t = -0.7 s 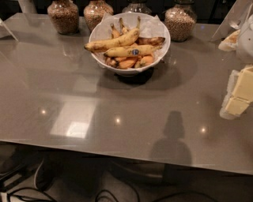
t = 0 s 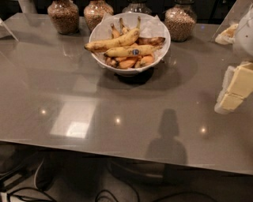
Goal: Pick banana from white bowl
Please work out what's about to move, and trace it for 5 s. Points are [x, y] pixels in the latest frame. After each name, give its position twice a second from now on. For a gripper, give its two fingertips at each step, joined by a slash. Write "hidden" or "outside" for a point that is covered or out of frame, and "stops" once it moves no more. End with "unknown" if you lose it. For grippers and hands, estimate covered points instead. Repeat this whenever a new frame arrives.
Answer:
robot gripper: [219, 111]/[216, 41] [192, 92]/[194, 23] [164, 72]/[172, 5] [162, 71]/[169, 4] [151, 65]/[157, 5] [140, 58]/[145, 11] [134, 53]/[138, 23] [131, 56]/[135, 28] [132, 59]/[135, 32] [133, 61]/[136, 35] [133, 62]/[136, 37]

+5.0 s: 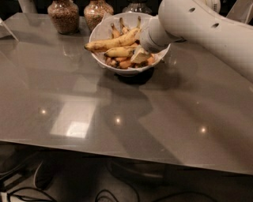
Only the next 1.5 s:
robot gripper: [133, 62]/[136, 37] [134, 61]/[137, 41] [135, 61]/[137, 43] [137, 56]/[139, 42]

